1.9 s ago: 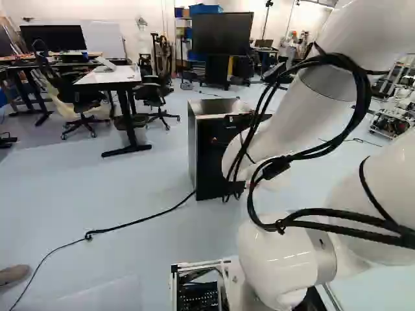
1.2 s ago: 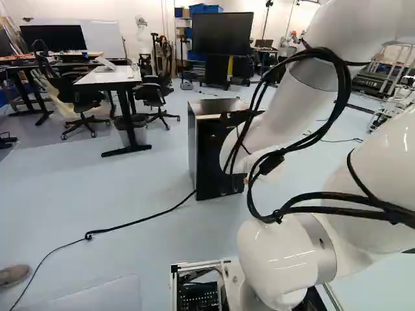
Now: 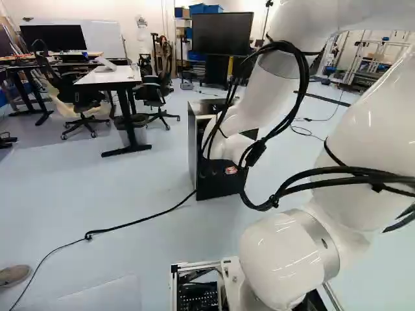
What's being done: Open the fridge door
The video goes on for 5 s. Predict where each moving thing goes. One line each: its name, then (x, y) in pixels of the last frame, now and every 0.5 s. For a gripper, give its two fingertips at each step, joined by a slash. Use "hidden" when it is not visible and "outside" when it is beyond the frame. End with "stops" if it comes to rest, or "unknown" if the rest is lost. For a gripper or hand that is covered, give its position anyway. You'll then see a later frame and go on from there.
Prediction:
robot gripper: (204, 131)/(232, 127) (203, 130)/(229, 124) (204, 129)/(226, 121) (206, 129)/(224, 117) (208, 133)/(222, 117) (207, 135)/(218, 117) (204, 134)/(213, 116) (202, 132)/(210, 115) (201, 131)/(207, 114) stops

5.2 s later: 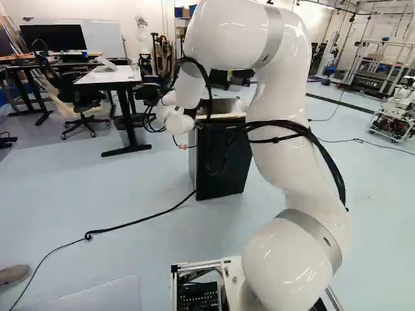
black mini fridge door: (225, 157) (225, 157) (225, 157) (225, 157) (225, 157) (225, 157) (226, 160) (228, 164) (233, 168) (242, 173) (250, 177)
black strap with cord: (115, 228) (115, 228) (115, 228) (115, 228) (115, 228) (115, 228) (116, 228) (117, 227) (119, 226) (125, 230) (131, 235)
robot gripper: (200, 128)/(206, 112) (201, 128)/(206, 112) (201, 127)/(207, 111) (202, 126)/(207, 111) (203, 127)/(209, 112) (205, 128)/(211, 112) (208, 131)/(215, 116) (214, 139)/(223, 123) (228, 149)/(237, 133) (247, 159)/(256, 142) (260, 165)/(269, 147)

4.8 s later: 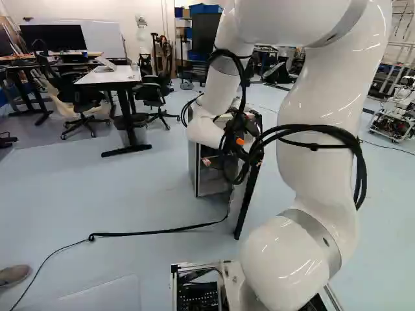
black mini fridge door: (248, 176) (254, 178) (255, 178) (258, 178) (262, 177) (267, 176) (273, 174) (277, 172) stops
black strap with cord: (129, 234) (134, 238) (136, 238) (136, 239) (140, 242) (144, 246) (149, 250) (154, 253) (158, 254) stops
robot gripper: (259, 165)/(268, 146) (261, 167)/(272, 148) (267, 170)/(278, 151) (273, 168)/(284, 150) (276, 166)/(289, 149) (278, 163)/(293, 148) (282, 159)/(298, 144) (286, 154)/(302, 139) (289, 151)/(304, 136) (288, 149)/(303, 135) (286, 147)/(301, 133)

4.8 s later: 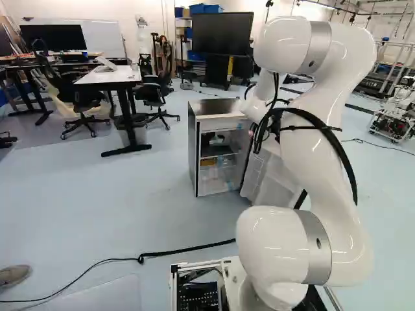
robot gripper: (287, 148)/(302, 133) (286, 146)/(300, 132) (286, 144)/(298, 130) (284, 142)/(295, 129) (284, 141)/(295, 128) (283, 140)/(296, 129) (278, 139)/(294, 130) (266, 138)/(286, 131) (248, 138)/(274, 133) (223, 138)/(253, 137) (214, 140)/(245, 140)

